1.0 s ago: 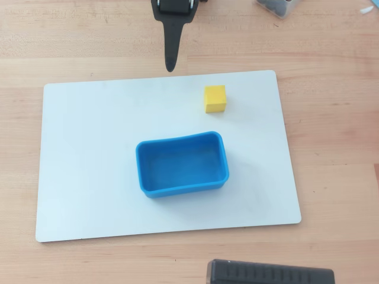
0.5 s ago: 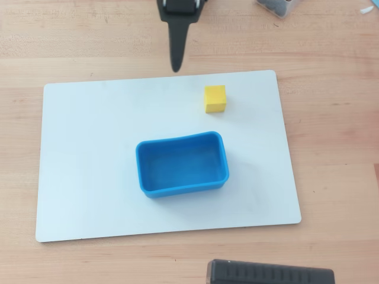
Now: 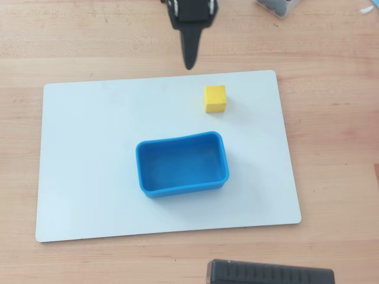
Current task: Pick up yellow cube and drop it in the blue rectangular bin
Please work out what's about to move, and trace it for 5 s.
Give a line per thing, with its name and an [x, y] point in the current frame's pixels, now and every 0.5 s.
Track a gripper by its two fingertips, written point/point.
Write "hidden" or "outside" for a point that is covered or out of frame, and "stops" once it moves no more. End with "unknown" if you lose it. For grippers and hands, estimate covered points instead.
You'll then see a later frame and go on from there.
yellow cube: [215, 99] [215, 99] [215, 99] [215, 99] [215, 98] [215, 94] [211, 98] [182, 124] [163, 148] [160, 169] [158, 177]
gripper: [190, 69]/[190, 69] [215, 77]/[215, 78] [214, 81]/[216, 100] [212, 84]/[213, 107] [214, 88]/[216, 105] [217, 91]/[218, 102] [214, 93]/[215, 104] [184, 118]/[182, 129] [167, 147]/[164, 158] [172, 150]/[167, 167] [172, 140]/[169, 152]

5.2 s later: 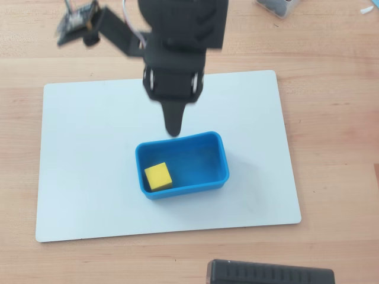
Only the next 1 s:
gripper: [177, 128]/[176, 133] [178, 79]/[178, 80] [179, 80]/[179, 80]

